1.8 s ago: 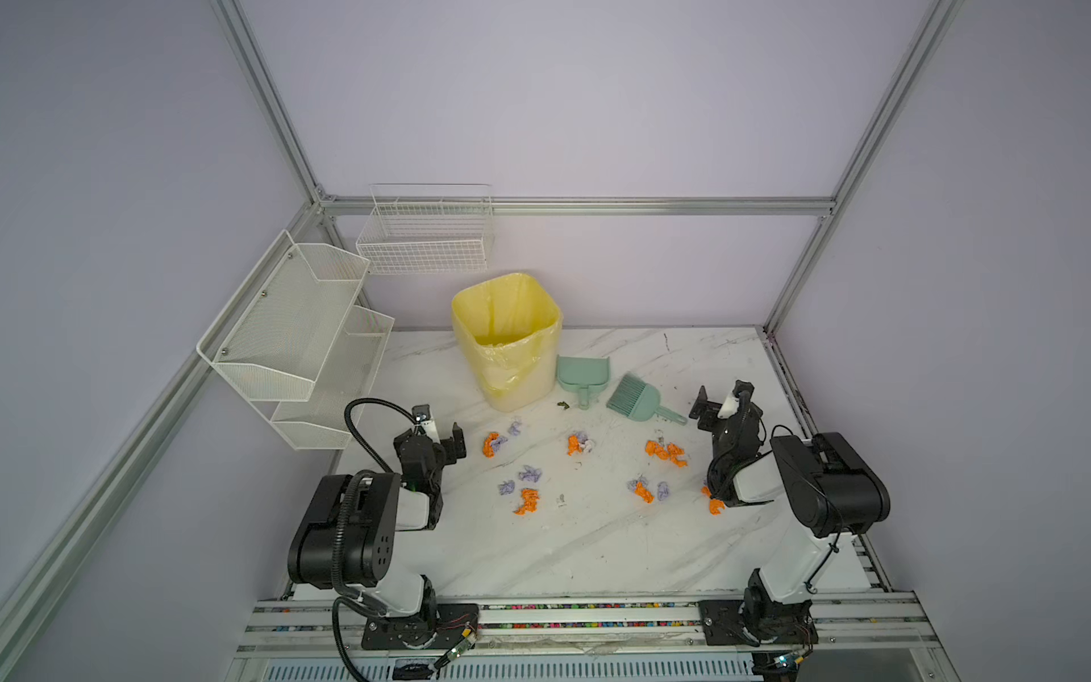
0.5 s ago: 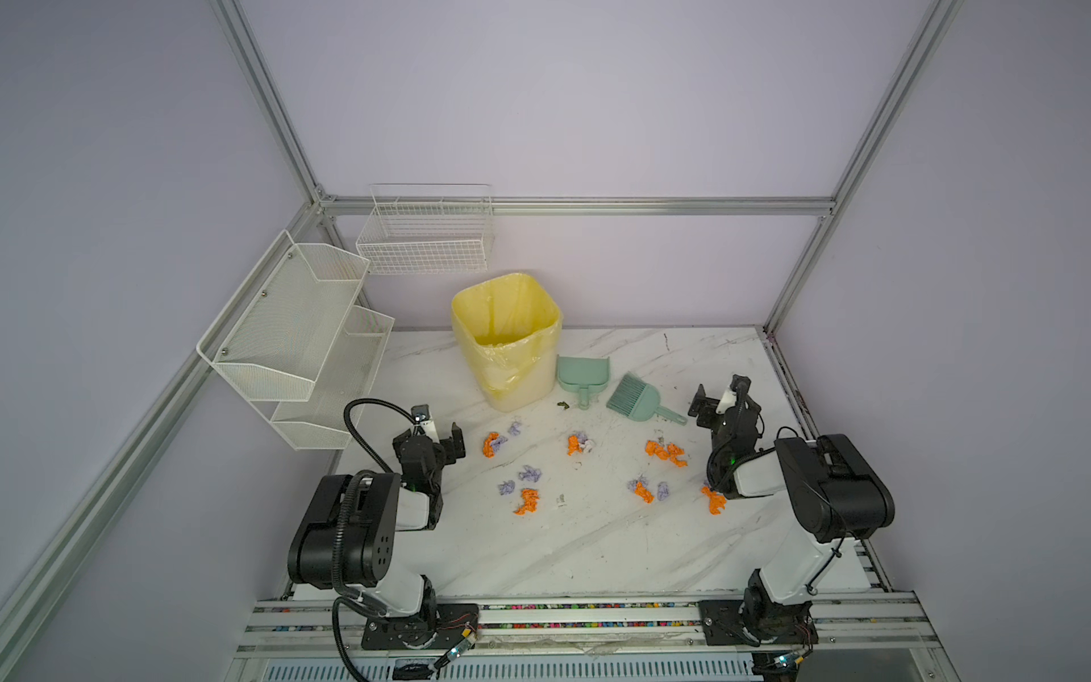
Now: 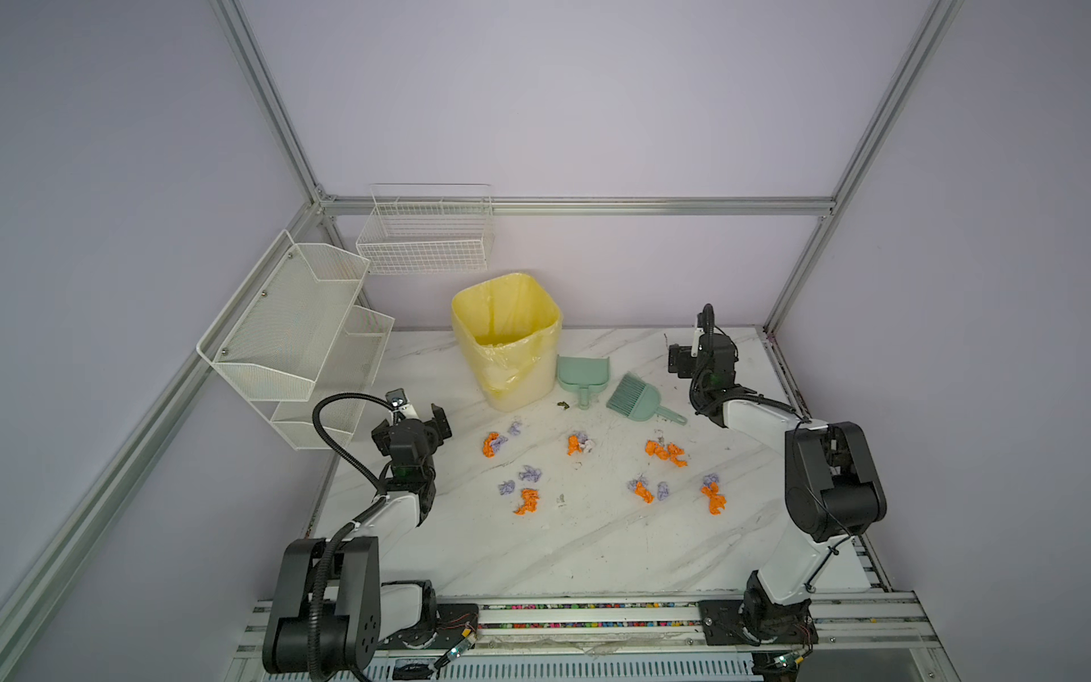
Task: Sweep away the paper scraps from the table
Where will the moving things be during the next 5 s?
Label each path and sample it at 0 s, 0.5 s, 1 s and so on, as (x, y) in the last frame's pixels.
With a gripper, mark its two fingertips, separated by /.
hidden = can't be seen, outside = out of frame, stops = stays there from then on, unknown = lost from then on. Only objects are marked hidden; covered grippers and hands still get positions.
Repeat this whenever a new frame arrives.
green hand brush: (639, 401) (639, 401) (639, 401) (639, 401) (639, 400) (638, 399) (638, 393) (647, 388) (659, 373) (667, 364) (674, 362)
robot's left gripper: (388, 420)/(432, 407) (429, 418)/(476, 409) (468, 432)/(514, 432) (499, 439)/(543, 446) (505, 435)/(550, 443) (505, 437)/(550, 446) (507, 438)/(551, 448) (512, 436)/(556, 447) (520, 437)/(563, 445) (546, 414)/(587, 421) (606, 403)/(645, 410)
robot's right gripper: (677, 345)/(719, 345) (656, 376)/(692, 360) (656, 397)/(688, 377) (655, 416)/(685, 396) (654, 423)/(680, 405) (653, 416)/(671, 404) (652, 410)/(659, 406) (659, 406)/(667, 403) (663, 397)/(672, 396) (667, 384)/(675, 384) (675, 384)/(684, 385)

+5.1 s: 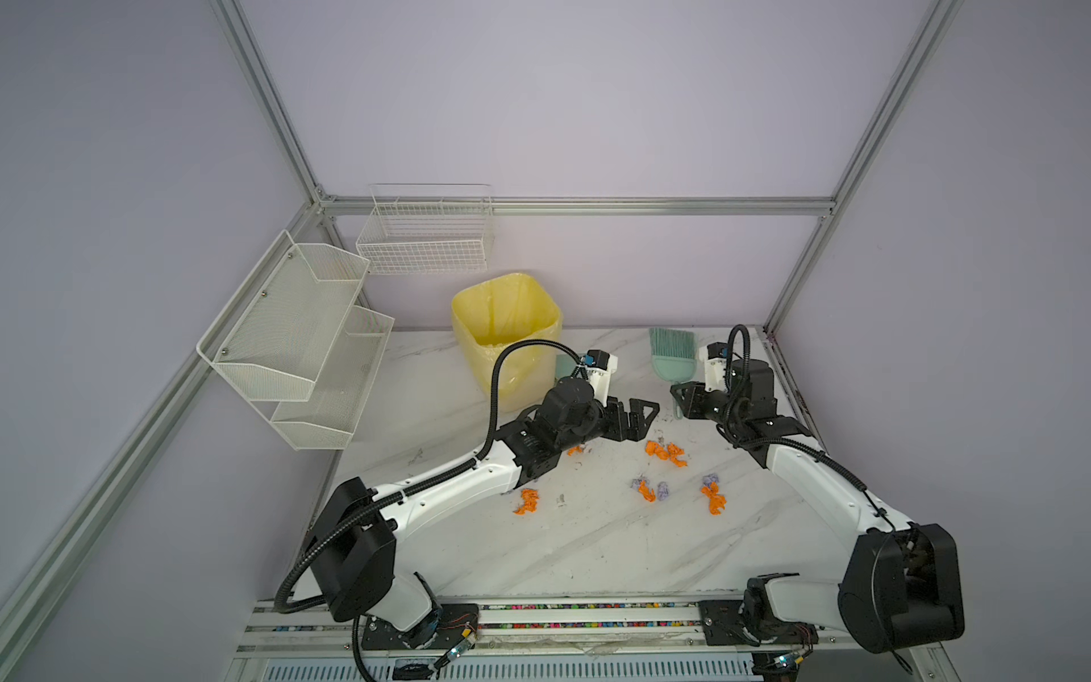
green hand brush: (675, 361) (672, 368) (673, 370) (673, 367) (670, 368) (670, 368) (635, 346) (626, 328) (632, 326) (640, 330) (641, 328)
robot's left gripper: (618, 401)/(656, 407) (648, 393)/(677, 397) (662, 388)/(677, 389) (657, 383)/(674, 384) (653, 375)/(667, 375) (663, 376)/(664, 376) (629, 359)/(631, 358) (615, 342)/(617, 341) (627, 346)/(628, 346) stops
robot's right gripper: (672, 388)/(680, 389) (669, 398)/(677, 398) (670, 400)/(678, 400) (672, 396)/(680, 396) (670, 398)/(678, 398) (668, 399)/(676, 399) (655, 406)/(671, 406) (657, 400)/(664, 406) (661, 380)/(654, 386) (654, 374)/(648, 378) (652, 375)/(650, 376)

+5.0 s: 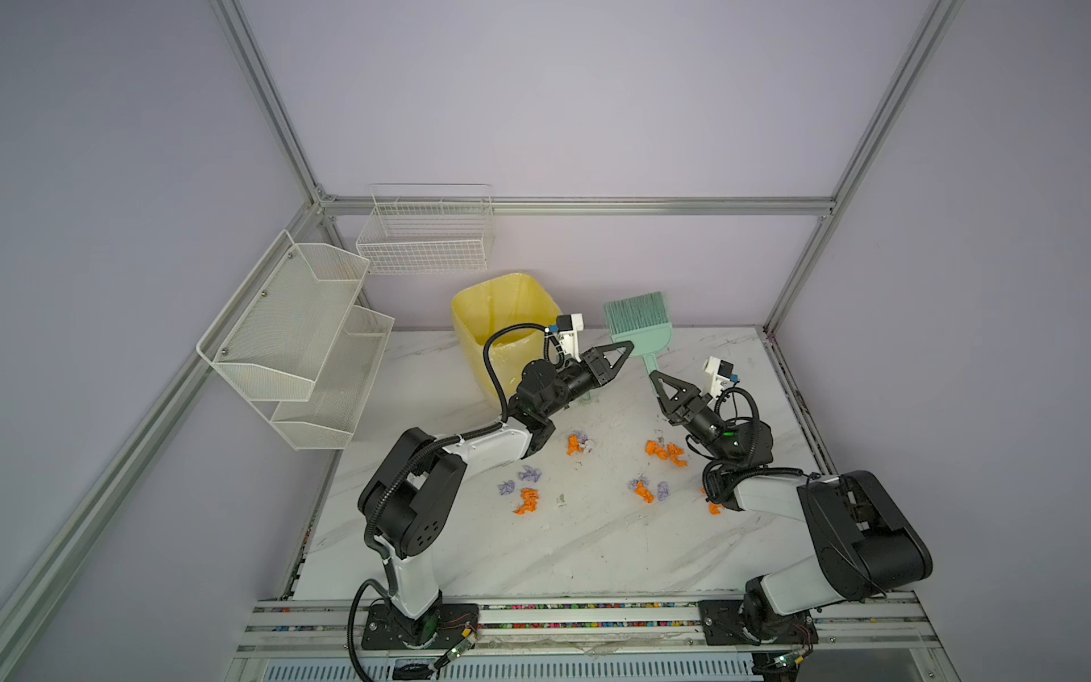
green hand brush: (641, 327) (644, 325) (688, 321) (703, 328) stops
robot's left gripper: (631, 346)/(632, 346) (625, 358)/(638, 357) (595, 387)/(632, 387) (567, 409)/(611, 411) (580, 399)/(622, 404) (574, 393)/(610, 394) (580, 394)/(608, 395) (573, 396)/(599, 398) (577, 395)/(592, 396) stops
robot's right gripper: (652, 375)/(650, 376) (655, 370)/(654, 371) (692, 357)/(693, 359) (705, 359)/(709, 361) stops

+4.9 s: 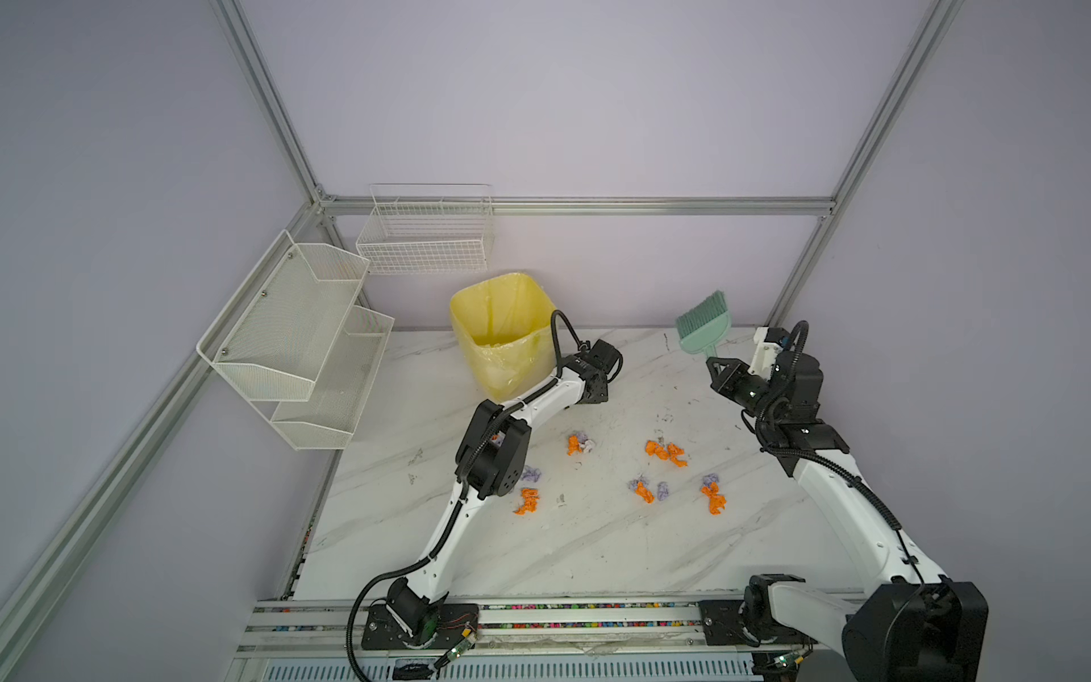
green hand brush: (704, 327) (713, 326) (717, 326) (701, 350) (704, 382) (672, 435) (678, 452) (678, 464) (676, 471) (661, 476) (632, 486)
green dustpan: hidden hidden (603, 338) (602, 353) (609, 385) (602, 431) (597, 467) (596, 492) (600, 506) stops
robot's left gripper: (580, 392)/(591, 391) (583, 391)/(592, 391) (598, 371)/(607, 371) (593, 389)/(603, 390) (583, 419)/(594, 422) (571, 465)/(582, 470) (568, 501)/(578, 506) (567, 523)/(577, 529) (567, 538)/(577, 544) (573, 545)/(583, 551) (576, 548)/(586, 554)
robot's right gripper: (709, 360)/(712, 362) (714, 360)/(717, 362) (721, 354)/(724, 356) (702, 377)/(707, 378) (711, 404)/(717, 405) (687, 449)/(693, 449) (691, 468)/(697, 468) (692, 476)/(698, 475) (688, 480)/(693, 479) (669, 487)/(674, 486) (641, 496)/(646, 494)

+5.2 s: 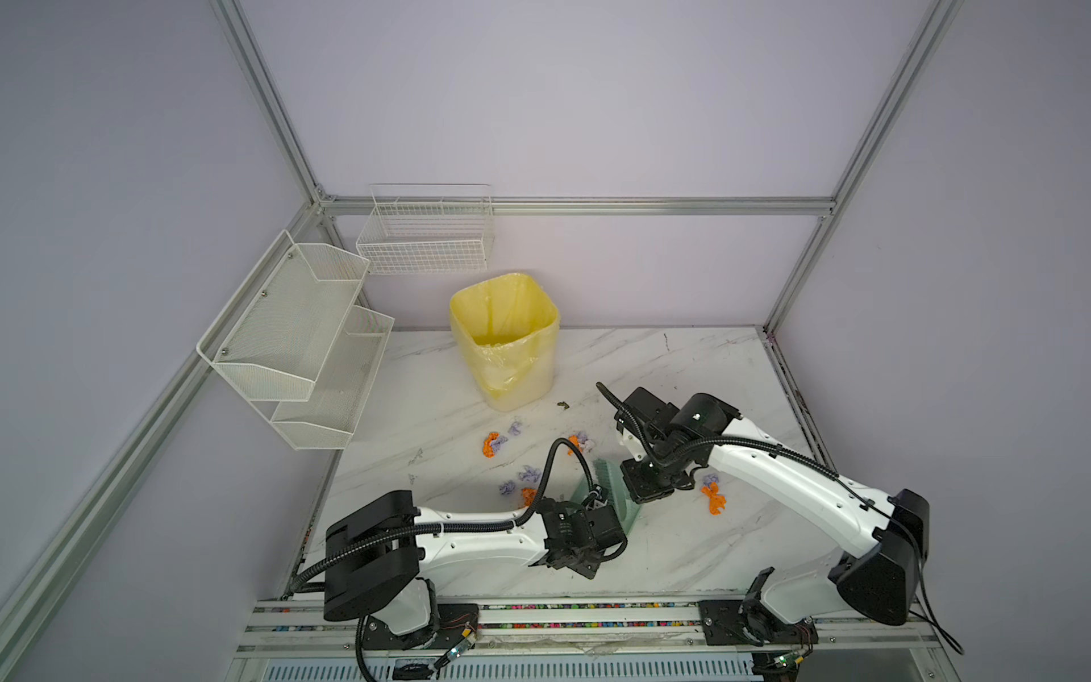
green hand brush: (619, 491) (638, 457) (638, 409) (656, 393) (667, 381) (673, 379) (674, 382) stops
green dustpan: (605, 510) (604, 508) (600, 505) (612, 482) (615, 465) (611, 435) (605, 396) (596, 361) (579, 329) (554, 308) (532, 304)
orange paper scrap: hidden hidden hidden hidden hidden hidden hidden (585, 371) (568, 339) (542, 321) (521, 318)
robot's left gripper: (577, 548)/(587, 554) (578, 546)/(588, 551) (576, 540)/(586, 544) (591, 520)/(602, 525) (590, 509)/(601, 514) (585, 474)/(596, 478) (585, 439)/(597, 442) (579, 406)/(591, 408) (567, 370)/(578, 370) (541, 339)/(550, 336) (522, 334)/(527, 328)
robot's right gripper: (633, 498)/(638, 497) (654, 480)/(660, 480) (647, 432)/(653, 432) (670, 414)/(676, 414) (673, 403)/(678, 404) (682, 398)/(688, 399) (683, 406)/(688, 408) stops

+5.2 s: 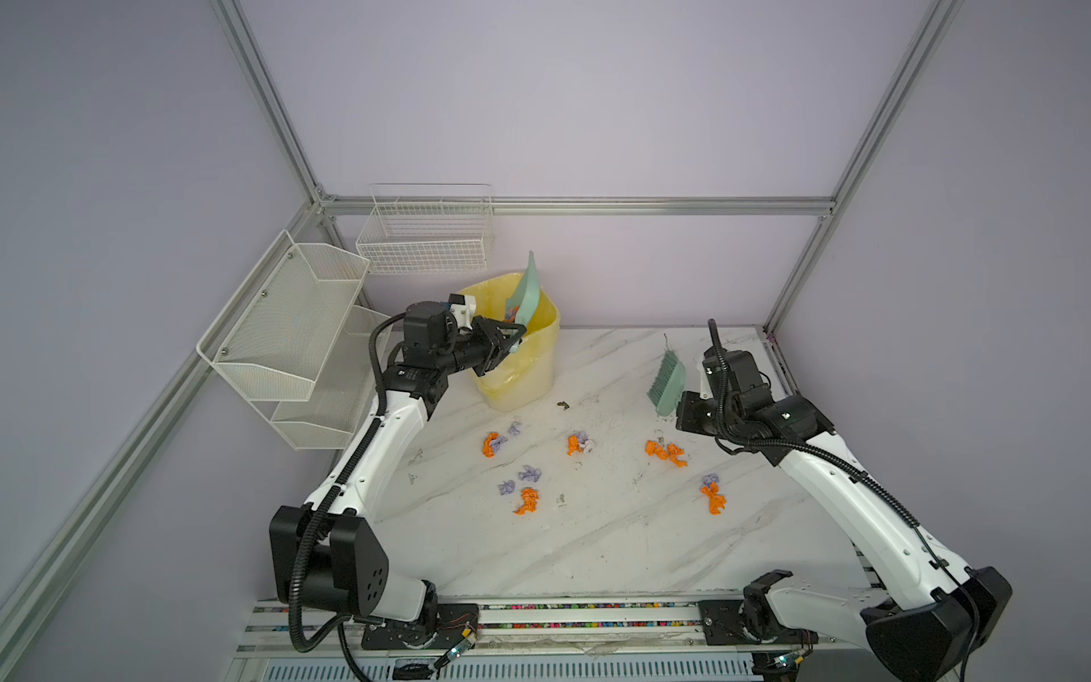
green hand brush: (670, 387) (672, 385) (675, 384) (682, 380) hidden hidden hidden (731, 488) (722, 493) (713, 495) (706, 496)
green dustpan: (523, 302) (499, 285) (503, 285) (523, 307) (556, 367) (590, 426) (590, 453) (596, 481) (604, 505) (607, 520) (609, 523)
orange paper scrap: (714, 500) (714, 500) (714, 500) (714, 500) (714, 500) (714, 500) (714, 500) (712, 500) (705, 503) (695, 506) (687, 508)
robot's left gripper: (521, 336)/(524, 329) (506, 318)/(504, 310) (504, 316)/(500, 308) (526, 352)/(527, 345) (556, 410)/(562, 408) (563, 457)/(572, 460) (559, 480)/(568, 485) (562, 504)/(570, 511) (569, 524)/(577, 532) (568, 534)/(576, 542) (570, 539)/(578, 548)
robot's right gripper: (679, 410)/(684, 411) (680, 409)/(685, 411) (679, 410)/(685, 411) (695, 406)/(701, 408) (720, 430)/(726, 431) (732, 458)/(739, 459) (733, 489)/(739, 490) (723, 497)/(729, 496) (712, 503)/(718, 502) (704, 507)/(710, 506) (689, 511)/(695, 510)

